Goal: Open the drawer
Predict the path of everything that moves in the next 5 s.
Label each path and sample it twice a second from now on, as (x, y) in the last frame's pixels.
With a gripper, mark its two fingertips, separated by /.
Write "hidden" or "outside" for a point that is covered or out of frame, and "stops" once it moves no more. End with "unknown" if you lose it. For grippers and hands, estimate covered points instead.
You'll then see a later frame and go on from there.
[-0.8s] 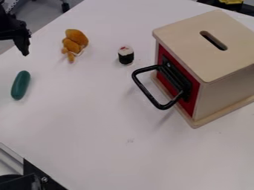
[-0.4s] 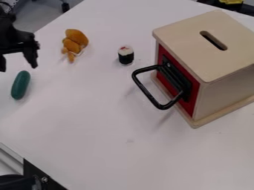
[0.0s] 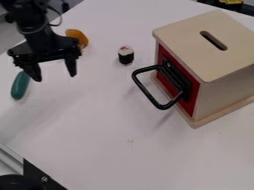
red-fronted wooden drawer: (177, 81) (177, 81) (177, 81) (177, 81) (176, 81) (172, 83) (162, 86) (154, 89) (150, 90) (148, 91) (148, 91)
black robot gripper: (39, 81)/(73, 76) (77, 83)/(113, 76) (105, 88)/(139, 80) (123, 96)/(152, 88) (132, 102)/(151, 96) (131, 104)/(140, 100) (111, 110)/(120, 107) (94, 113)/(102, 110) (80, 118)/(98, 109) (69, 123)/(97, 108) (68, 119)/(99, 103)

